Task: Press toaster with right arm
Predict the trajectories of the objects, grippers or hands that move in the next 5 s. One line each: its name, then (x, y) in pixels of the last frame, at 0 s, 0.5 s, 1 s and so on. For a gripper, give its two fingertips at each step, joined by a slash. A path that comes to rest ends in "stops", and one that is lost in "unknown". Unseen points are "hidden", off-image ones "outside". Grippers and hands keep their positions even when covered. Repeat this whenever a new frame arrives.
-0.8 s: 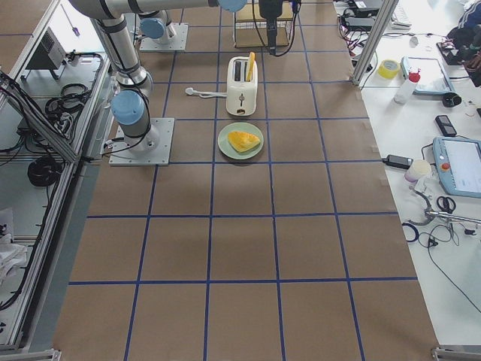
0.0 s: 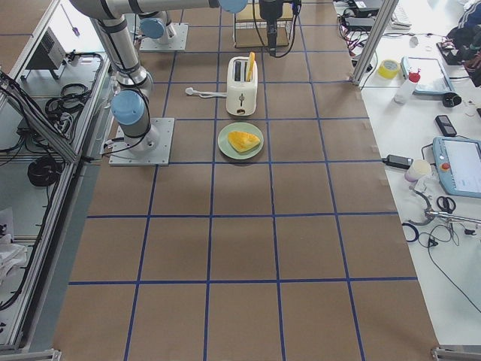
black robot gripper: (271, 53)/(273, 53) (262, 66)/(264, 66) (253, 79)/(255, 80) (244, 92)/(246, 93) (241, 95)/(243, 96) (239, 97)/(241, 98) (238, 99)/(240, 100) (239, 100)/(242, 101) stops

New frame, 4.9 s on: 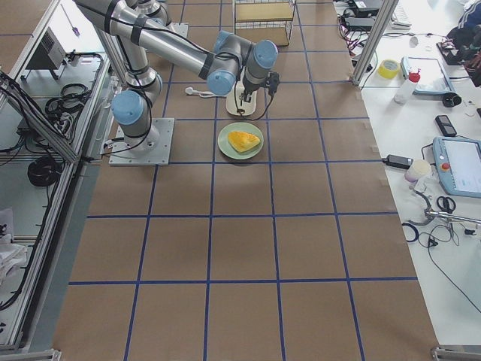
black robot gripper: (242, 99)/(244, 99) (241, 99)/(243, 100) (240, 101)/(243, 101) (240, 102)/(242, 103) (240, 104)/(242, 105) (240, 106)/(242, 107) (239, 108)/(242, 109) (243, 107)/(245, 108) (250, 101)/(252, 101) (260, 81)/(261, 81) (266, 64)/(268, 64)

